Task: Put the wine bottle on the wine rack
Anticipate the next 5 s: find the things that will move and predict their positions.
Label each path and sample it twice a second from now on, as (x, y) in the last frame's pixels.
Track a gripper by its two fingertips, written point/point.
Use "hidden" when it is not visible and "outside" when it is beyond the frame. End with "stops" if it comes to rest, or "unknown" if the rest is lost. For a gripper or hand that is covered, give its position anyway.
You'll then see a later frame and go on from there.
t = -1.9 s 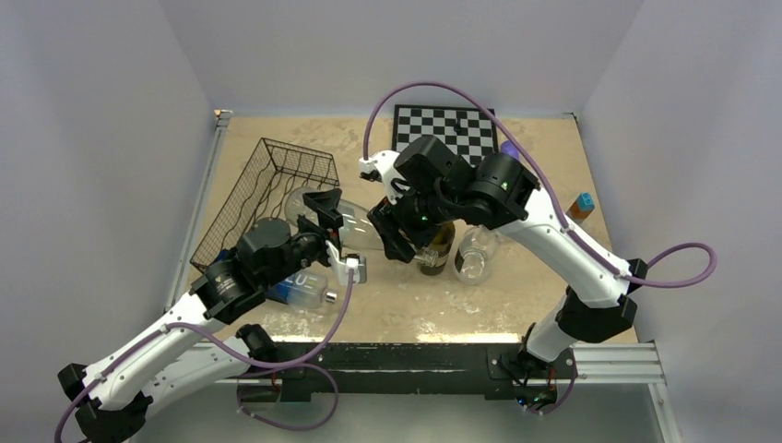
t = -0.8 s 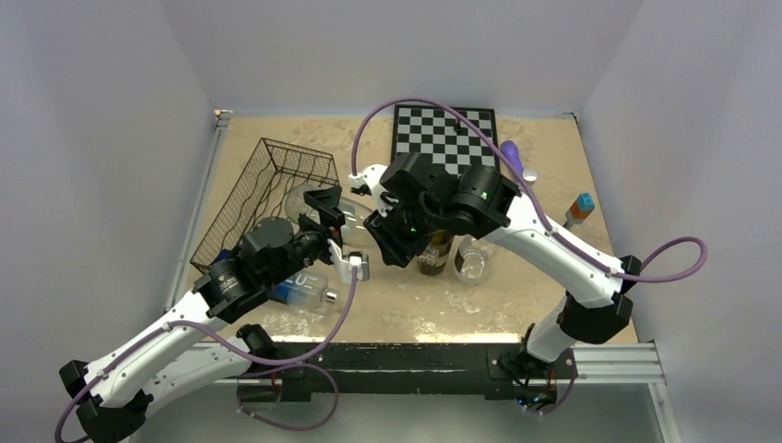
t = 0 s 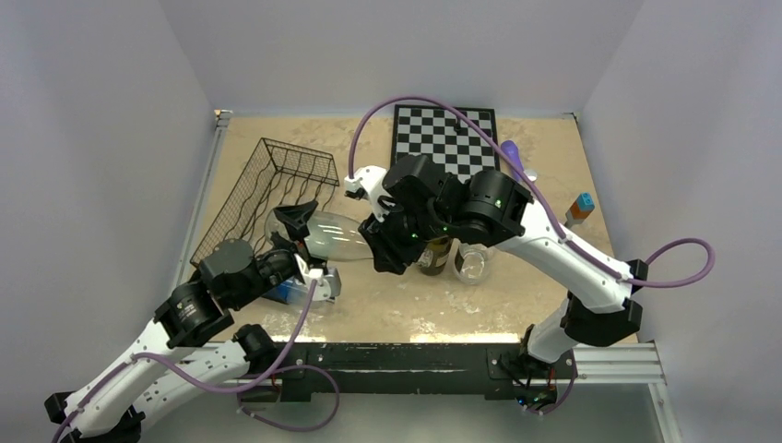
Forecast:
clear glass wine bottle: (341, 239) (363, 229) (371, 253) (361, 259) (347, 257) (338, 259) (322, 258) (308, 253) (301, 250) (299, 249) (290, 247)
robot's left gripper: (316, 203)/(329, 242) (320, 202)/(329, 240) (287, 195)/(319, 233) (273, 189)/(314, 218) (267, 191)/(308, 220) (267, 193)/(308, 222) (268, 198)/(308, 225) (269, 200)/(308, 226) stops
robot's right gripper: (379, 262)/(389, 247) (396, 255)/(408, 241) (397, 274)/(407, 260) (386, 280)/(396, 267) (377, 280)/(386, 267) (370, 282)/(379, 270) (356, 282)/(364, 270) (337, 273)/(344, 261) (340, 271)/(347, 259) (336, 269)/(342, 256) (322, 267)/(328, 254)

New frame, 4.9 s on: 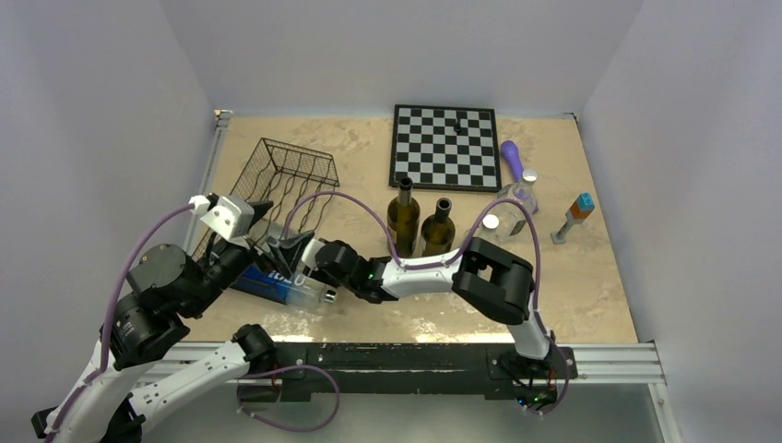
dark wine bottle with brown label: (403, 224) (403, 224) (403, 224) (403, 224) (403, 224) (403, 224) (403, 224) (403, 224) (402, 226) (391, 227) (376, 237)
robot's left gripper: (275, 202)/(313, 230) (274, 203)/(312, 231) (274, 204)/(312, 231) (275, 205)/(313, 232) (265, 206)/(303, 234) (246, 200)/(281, 243) (298, 196)/(328, 238) (314, 194)/(345, 232) (303, 194)/(336, 228) (326, 215)/(355, 245) (349, 236)/(373, 267)
robot's right gripper: (323, 268)/(329, 255) (314, 262)/(320, 249) (306, 260)/(312, 247) (299, 259)/(311, 236) (301, 252)/(318, 224) (314, 214)/(335, 185) (394, 183)/(427, 157) (393, 205)/(416, 187) (395, 206)/(405, 198) stops

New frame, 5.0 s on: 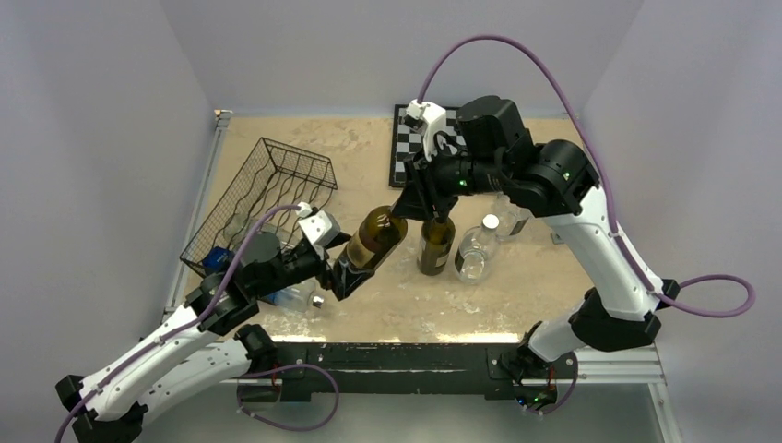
dark wine bottle with brown label: (375, 239) (373, 246) (373, 247) (365, 236) (357, 224) (357, 225) (355, 228) (346, 226) (341, 234) (358, 190) (359, 199)
robot's left gripper: (352, 238)/(374, 269) (365, 249)/(380, 284) (365, 261)/(374, 291) (359, 251)/(371, 282) (329, 205)/(346, 237) (335, 196)/(338, 227) (331, 191)/(333, 221) (325, 193)/(329, 222) (323, 198)/(326, 228) (313, 192)/(323, 228) (289, 186)/(319, 226)
robot's right gripper: (394, 211)/(402, 203) (390, 220)/(397, 213) (391, 222)/(398, 215) (385, 220)/(396, 209) (399, 209)/(421, 185) (402, 212)/(427, 184) (387, 248)/(406, 220) (385, 258)/(397, 238) (386, 263)/(392, 253) (395, 235)/(405, 226) (397, 240)/(406, 232)

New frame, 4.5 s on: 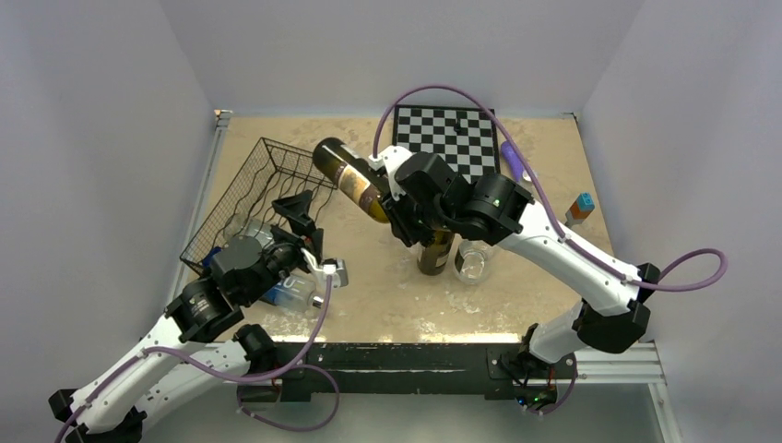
dark wine bottle with brown label: (359, 186) (359, 201) (346, 223) (348, 241) (337, 240) (325, 235) (310, 230) (301, 222) (295, 212) stops
robot's left gripper: (313, 193)/(323, 228) (285, 185)/(318, 226) (270, 186)/(309, 227) (278, 194)/(313, 236) (290, 196)/(320, 241) (294, 199)/(323, 245) (296, 203)/(324, 249) (293, 202)/(322, 248) (288, 203)/(317, 248) stops
robot's right gripper: (395, 231)/(405, 223) (397, 241)/(406, 232) (384, 259)/(392, 250) (380, 274)/(387, 266) (368, 270)/(375, 263) (361, 263)/(367, 255) (341, 254)/(347, 246) (334, 244)/(340, 236) (324, 239)/(330, 232) (318, 239)/(325, 230) (312, 240)/(326, 219)

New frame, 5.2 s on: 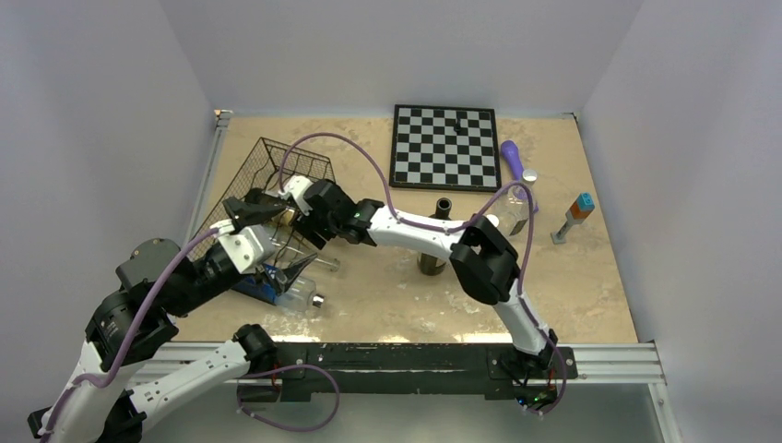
dark wine bottle with white label: (436, 241) (436, 241) (436, 241) (436, 241) (435, 242) (421, 241) (392, 238) (380, 236) (378, 229) stops
robot's left gripper: (289, 208)/(318, 252) (288, 212)/(315, 260) (290, 209)/(316, 260) (330, 216)/(352, 260) (325, 213)/(351, 253) (330, 215)/(356, 252) (358, 238)/(378, 271) (364, 245)/(378, 276) (357, 226)/(372, 259) (353, 199)/(361, 232) (355, 196)/(358, 227)
robot's right gripper: (312, 236)/(328, 214) (318, 228)/(338, 203) (388, 164)/(422, 140) (423, 222)/(448, 206) (431, 221)/(442, 216) (427, 218)/(437, 212) (404, 214)/(412, 209) (393, 212)/(401, 208) (387, 211)/(412, 194) (409, 197)/(437, 176) (410, 248)/(428, 228)

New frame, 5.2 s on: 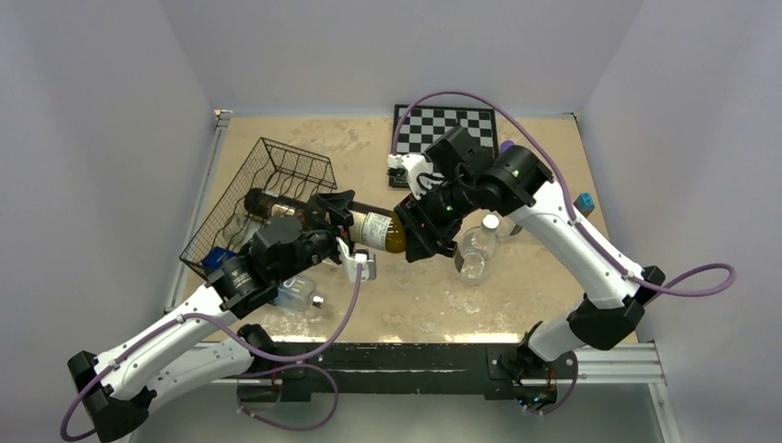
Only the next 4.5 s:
dark wine bottle with white label: (381, 229) (384, 218) (387, 207) (386, 196) (375, 204) (359, 210) (346, 208) (330, 198) (314, 190) (309, 187)
robot's left gripper: (354, 193)/(358, 225) (354, 195)/(358, 227) (355, 193)/(360, 230) (350, 196)/(359, 237) (288, 169)/(325, 215) (249, 177)/(297, 191) (255, 183)/(301, 192) (256, 184)/(302, 193) (263, 184)/(308, 194) (269, 182)/(314, 193)
robot's right gripper: (409, 257)/(423, 242) (410, 258)/(416, 252) (411, 254)/(418, 247) (418, 231)/(427, 225) (404, 239)/(412, 233) (387, 239)/(394, 233) (373, 239)/(380, 233) (356, 231)/(362, 225) (340, 222)/(345, 217) (333, 219)/(338, 215)

